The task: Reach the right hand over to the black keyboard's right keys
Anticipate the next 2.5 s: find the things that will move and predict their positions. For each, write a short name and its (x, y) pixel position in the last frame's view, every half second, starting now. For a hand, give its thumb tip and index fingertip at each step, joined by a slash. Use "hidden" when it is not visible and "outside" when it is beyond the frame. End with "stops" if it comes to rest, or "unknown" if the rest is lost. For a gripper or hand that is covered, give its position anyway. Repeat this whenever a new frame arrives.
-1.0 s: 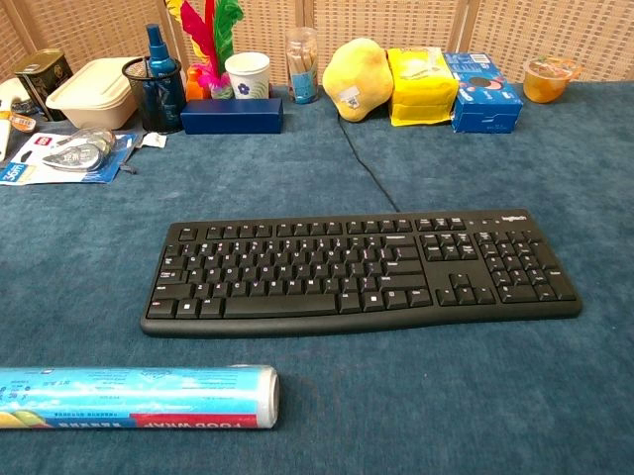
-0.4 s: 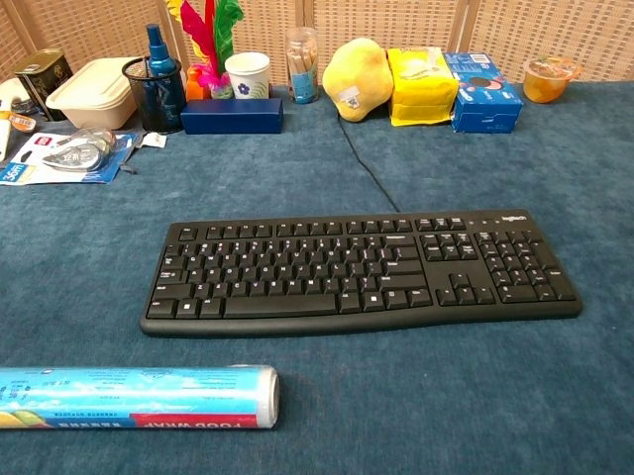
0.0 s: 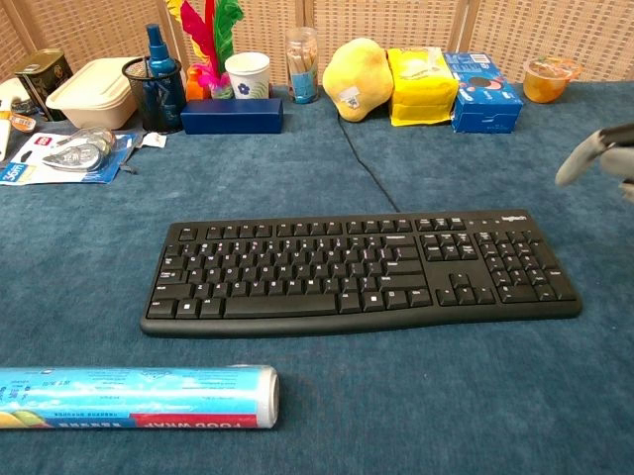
five-fingered robot hand: (604, 160)/(560, 181) (565, 218)/(548, 241) (546, 253)/(540, 271) (522, 262)/(522, 277) (514, 266)/(516, 280) (514, 271)/(517, 284)

